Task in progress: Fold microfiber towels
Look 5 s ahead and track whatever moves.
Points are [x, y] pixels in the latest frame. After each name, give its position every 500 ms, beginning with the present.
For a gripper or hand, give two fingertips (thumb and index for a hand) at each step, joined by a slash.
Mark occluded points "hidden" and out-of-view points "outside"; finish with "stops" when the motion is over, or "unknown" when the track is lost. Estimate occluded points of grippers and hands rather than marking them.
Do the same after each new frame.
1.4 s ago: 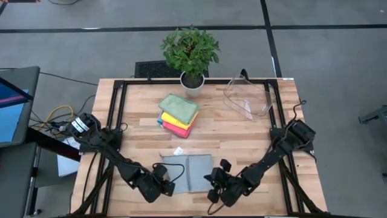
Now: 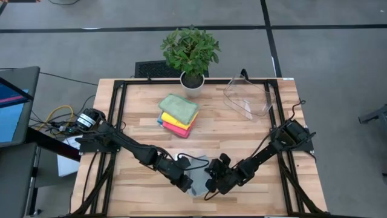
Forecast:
robot's left gripper: [191, 187]/[191, 187] [192, 186]/[192, 186] [199, 187]/[199, 187] [200, 183]/[200, 183] [202, 182]/[202, 182] [203, 179]/[203, 179] [205, 180]/[205, 180] [205, 177]/[207, 179] [207, 176]/[210, 179] [191, 153]/[194, 156] [188, 168]/[190, 172]
robot's right gripper: [206, 170]/[206, 169] [202, 168]/[203, 167] [200, 165]/[200, 164] [200, 165]/[200, 165] [206, 164]/[207, 164] [213, 174]/[213, 173] [213, 175]/[213, 174] [213, 175]/[214, 174] [210, 178]/[211, 177] [203, 181]/[203, 181] [207, 180]/[207, 179]

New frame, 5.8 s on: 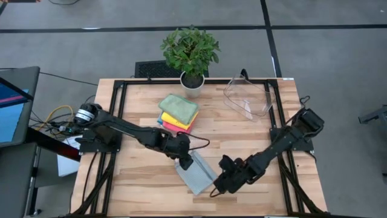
gray towel: [196, 173] [196, 173] [198, 175] [200, 177] [202, 179] [202, 179] [203, 179] [202, 178] [202, 171] [197, 149] [188, 129]
robot's left gripper: [184, 154]/[190, 161] [187, 157]/[193, 165] [185, 160]/[191, 168] [189, 167]/[194, 171] [195, 168]/[196, 168] [194, 168]/[197, 169] [196, 167]/[198, 168] [196, 168]/[198, 169] [196, 169]/[196, 169] [191, 148]/[191, 148] [173, 107]/[174, 107]
robot's right gripper: [218, 180]/[223, 175] [213, 178]/[219, 173] [214, 183]/[220, 180] [217, 187]/[223, 186] [219, 193]/[225, 193] [212, 196]/[217, 196] [213, 190]/[222, 191] [207, 185]/[216, 188] [209, 174]/[210, 174] [210, 150]/[211, 150] [191, 110]/[192, 109]

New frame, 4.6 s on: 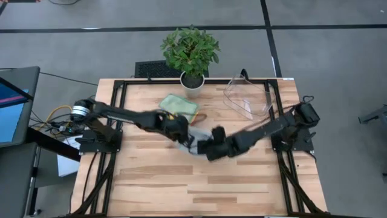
gray towel: [195, 142] [186, 126] [177, 110] [177, 110] [178, 110] [178, 111] [175, 110] [175, 111] [181, 115] [201, 112] [223, 103]
green towel: [178, 108] [178, 109] [178, 110] hidden hidden hidden [176, 113] [175, 114] [177, 117] hidden hidden
yellow towel: [180, 116] [180, 116] [180, 117] [180, 117] [180, 117] [180, 117] [176, 117] [176, 119] [182, 123] [202, 121] [224, 112]
pink towel: [179, 124] [179, 124] [179, 124] [179, 124] [179, 124] [179, 125] [176, 125] [176, 126] [183, 130] [203, 127] [225, 119]
blue towel: [173, 121] [173, 121] [173, 121] [173, 121] [173, 121] [173, 121] [171, 121] [171, 122] [178, 126] [198, 124] [220, 116]
robot's left gripper: [188, 139]/[188, 139] [171, 103]/[171, 103] [168, 102]/[169, 103] [161, 99]/[169, 103] [159, 98]/[168, 103] [161, 104]/[169, 108] [164, 110]/[171, 111] [170, 114]/[172, 114] [173, 118]/[175, 118] [189, 115]/[190, 115] [215, 104]/[217, 104]
robot's right gripper: [205, 143]/[206, 143] [188, 106]/[189, 106] [184, 111]/[186, 110] [186, 110]/[195, 107] [189, 112]/[199, 112] [191, 117]/[200, 121] [180, 118]/[188, 123] [181, 120]/[185, 121] [186, 120]/[190, 121] [205, 120]/[209, 121] [229, 110]/[234, 111]

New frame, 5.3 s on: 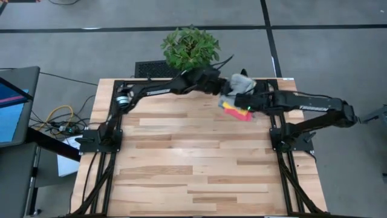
gray towel: [238, 91] [241, 91] [243, 91] [244, 92] [244, 94] [244, 95] [244, 97] [238, 98] stops
green towel: hidden hidden hidden hidden hidden hidden [243, 100] [238, 101] [234, 103] stops
clear plastic bin: [247, 98] [248, 99] [248, 99] [248, 100] [248, 103] [247, 104] [246, 105] [242, 105] stops
robot's left gripper: [230, 92]/[232, 92] [238, 87]/[240, 86] [236, 88]/[238, 88] [233, 92]/[235, 92] [235, 93]/[237, 94] [234, 90]/[239, 90] [229, 88]/[235, 88] [223, 93]/[229, 94] [218, 97]/[224, 99] [218, 94]/[225, 98] [216, 100]/[222, 105]
robot's right gripper: [245, 99]/[250, 100] [257, 93]/[262, 94] [253, 96]/[257, 97] [249, 101]/[253, 103] [246, 105]/[256, 108] [253, 102]/[264, 106] [247, 89]/[257, 93] [237, 95]/[247, 97] [238, 94]/[248, 96] [241, 94]/[251, 95] [247, 85]/[257, 85]

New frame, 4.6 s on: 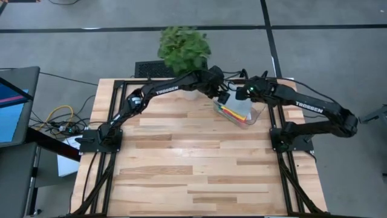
robot's left gripper: [219, 96]/[226, 100] [212, 101]/[217, 108] [171, 92]/[172, 105] [149, 114]/[148, 123] [148, 119]/[147, 126] [151, 125]/[150, 133] stops
robot's right gripper: [241, 93]/[251, 94] [249, 86]/[257, 84] [271, 100]/[274, 94] [248, 115]/[249, 108] [243, 121]/[245, 113] stops

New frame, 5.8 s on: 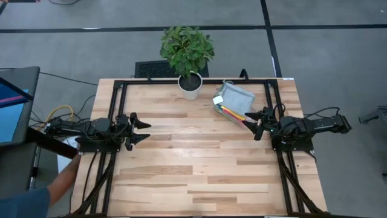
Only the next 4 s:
black computer mouse: hidden hidden hidden hidden [8, 187] [12, 179] [10, 188] stops
human hand: [78, 146]/[84, 143] [65, 190]/[74, 185] outside outside [8, 185]/[14, 188] [9, 176]/[20, 177] [5, 184]/[19, 186] stops

